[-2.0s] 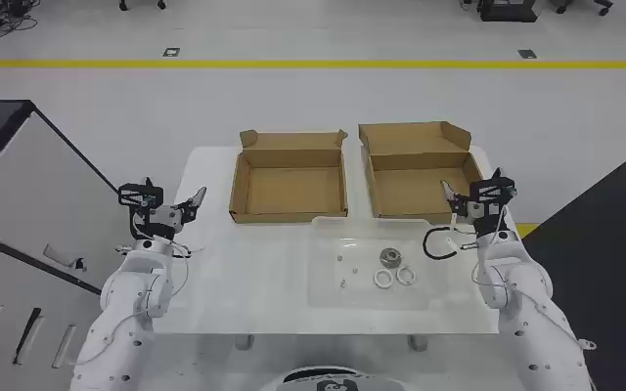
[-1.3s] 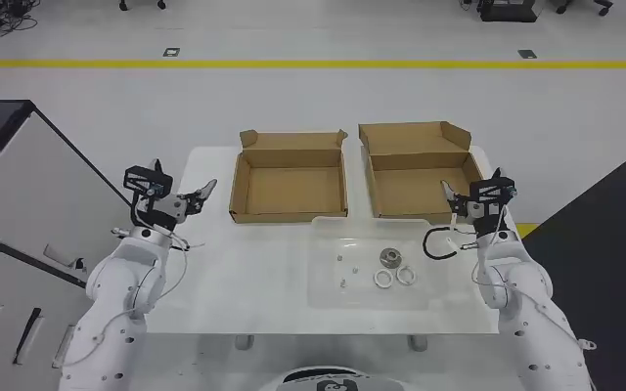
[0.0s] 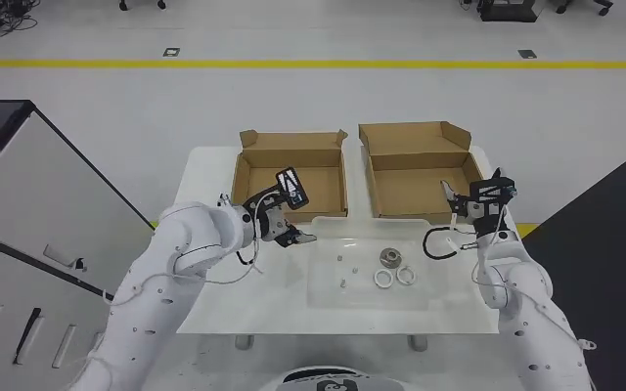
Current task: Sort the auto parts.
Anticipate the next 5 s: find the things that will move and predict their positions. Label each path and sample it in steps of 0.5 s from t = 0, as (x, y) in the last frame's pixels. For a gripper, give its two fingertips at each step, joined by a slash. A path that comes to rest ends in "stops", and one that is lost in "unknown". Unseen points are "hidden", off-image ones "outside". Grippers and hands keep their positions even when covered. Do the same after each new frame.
robot's left gripper: (291, 186)/(317, 242) (309, 205)/(329, 264) (319, 212)/(333, 273) (344, 221)/(350, 281) (339, 225)/(342, 283) (343, 246)/(343, 284) (347, 260)/(346, 289) (347, 267)/(346, 295) stops

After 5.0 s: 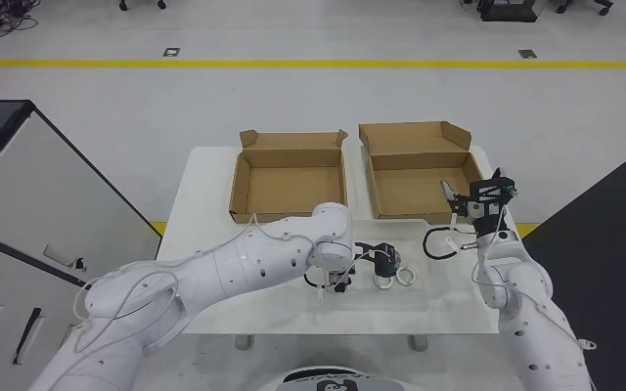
small silver bolt: hidden hidden hidden hidden hidden (382, 224) (361, 207) (306, 182) (262, 150) (252, 147) (244, 150)
robot's left gripper: (344, 270)/(344, 294) (343, 272)/(343, 294) (347, 281)/(347, 282) (352, 256)/(352, 257) (352, 256)/(352, 257) (380, 222)/(381, 223) (359, 205)/(358, 206) (317, 181)/(315, 182) (258, 138)/(256, 139) (257, 139)/(255, 140) (271, 155)/(269, 156)

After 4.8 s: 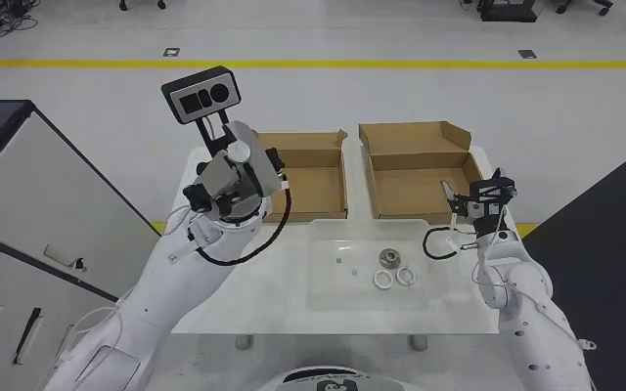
small silver bolt: (239, 152) (253, 147) (267, 141) (295, 143) (271, 136) (263, 133) (297, 148) (331, 164) (342, 177) (327, 184) (324, 186)
robot's left gripper: (247, 151)/(244, 152) (301, 161)/(299, 162) (229, 127)/(227, 128) (295, 142)/(294, 143) (275, 137)/(273, 138) (267, 135)/(265, 136) (331, 149)/(330, 149) (353, 166)/(353, 167) (345, 176)/(346, 176) (318, 180)/(318, 181) (315, 181)/(315, 181)

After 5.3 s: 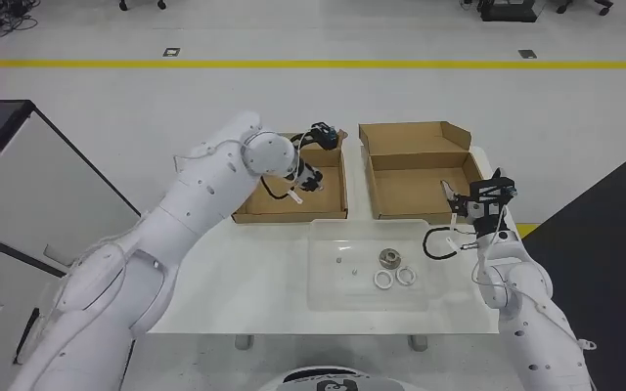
robot's left gripper: (319, 187)/(319, 187) (317, 191)/(318, 191) (316, 187)/(317, 188) (312, 189)/(312, 189) (308, 195)/(309, 195) (297, 184)/(325, 203) (304, 162)/(339, 188) (328, 161)/(354, 198) (335, 187)/(354, 237) (339, 204)/(355, 258) (347, 215)/(363, 272)

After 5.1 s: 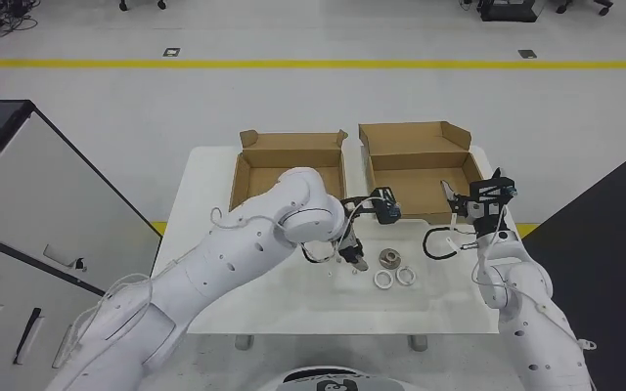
robot's left gripper: (349, 216)/(366, 273) (350, 224)/(364, 279) (351, 244)/(358, 280) (353, 257)/(357, 282) (354, 261)/(357, 283) (354, 263)/(356, 282) (354, 267)/(355, 277) (362, 263)/(363, 264) (366, 249)/(366, 249) (350, 241)/(350, 242) (355, 239)/(355, 239)

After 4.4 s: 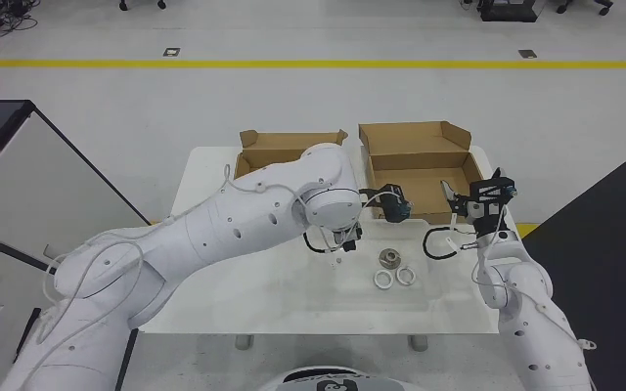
small silver socket-head screw: hidden hidden hidden (348, 196) (342, 183) (317, 174) (235, 150) (221, 139) (244, 144) (254, 148) (263, 152)
robot's left gripper: (351, 242)/(351, 242) (351, 241)/(351, 242) (346, 221)/(347, 221) (351, 198)/(351, 198) (334, 177)/(333, 178) (332, 175)/(331, 176) (228, 147)/(225, 147) (243, 144)/(241, 144) (281, 156)/(279, 156) (271, 154)/(269, 154) (267, 154)/(265, 154)

